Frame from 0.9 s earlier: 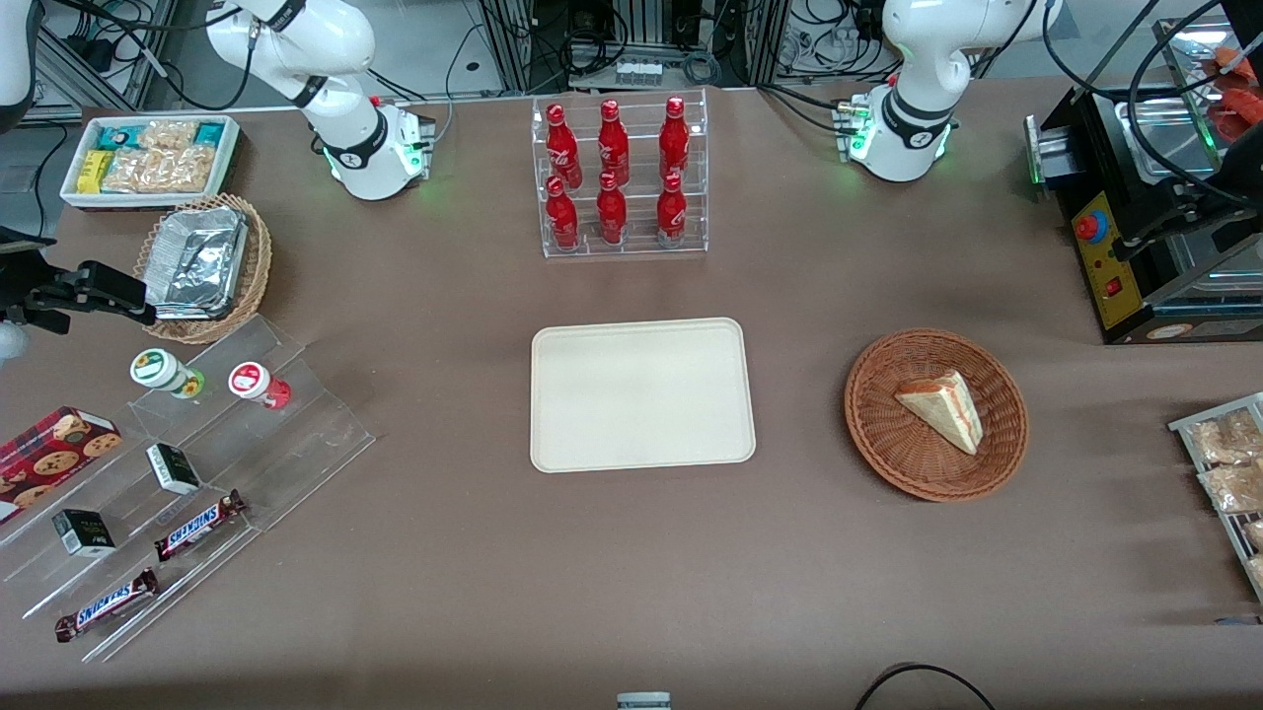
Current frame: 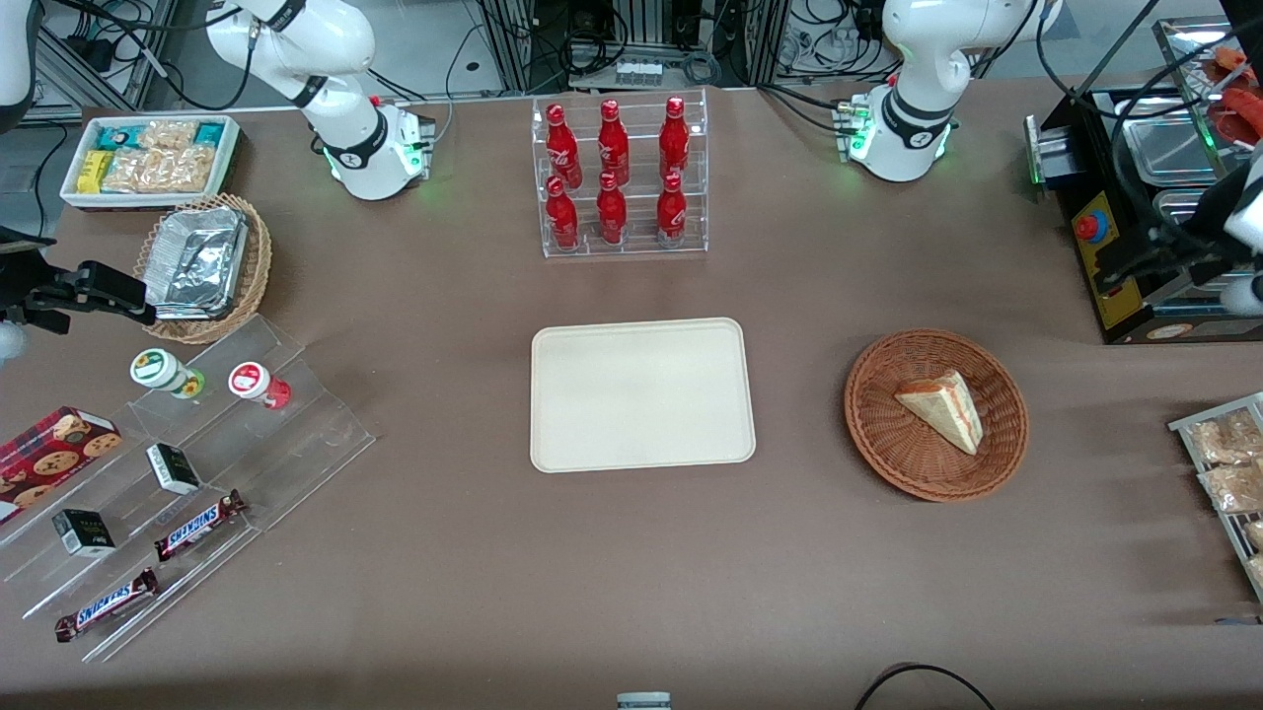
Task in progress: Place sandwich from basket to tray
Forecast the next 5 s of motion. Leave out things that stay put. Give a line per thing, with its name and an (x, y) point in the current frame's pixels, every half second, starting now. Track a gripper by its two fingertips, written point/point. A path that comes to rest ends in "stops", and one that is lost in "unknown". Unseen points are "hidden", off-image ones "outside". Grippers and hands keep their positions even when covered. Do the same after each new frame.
triangular sandwich: (943, 408) (943, 408) (943, 408) (943, 408) (943, 408) (943, 408) (943, 408) (943, 408) (963, 403) (892, 395) (803, 386)
gripper: (1100, 287)/(1187, 279) (1040, 341)/(1113, 333) (977, 382)/(1033, 360) (948, 382)/(996, 356) (934, 388)/(980, 362) (929, 401)/(973, 375) (925, 404)/(967, 379) (933, 399)/(952, 388) (960, 388)/(971, 382) (919, 349)/(929, 346) (796, 343)/(806, 342)

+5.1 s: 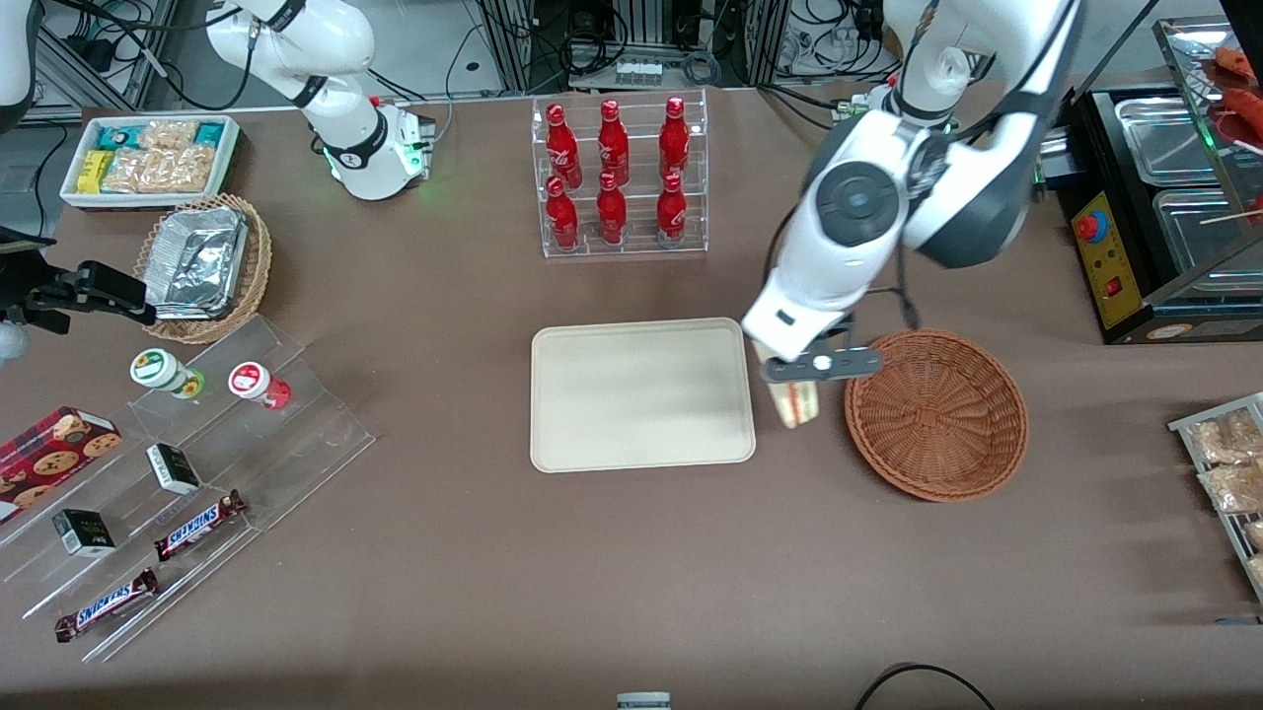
triangular sandwich: (789, 385) (696, 383) (653, 389) (645, 390) stops
gripper: (782, 345)/(792, 344) (685, 347)/(694, 347) (646, 360)/(654, 360) (633, 367)/(641, 368) (622, 364)/(649, 366) (628, 357)/(685, 354) (731, 336)/(800, 318) (807, 316)/(882, 296) (935, 281)/(1019, 269) (1008, 243)/(1095, 238) (1042, 234)/(1128, 233)

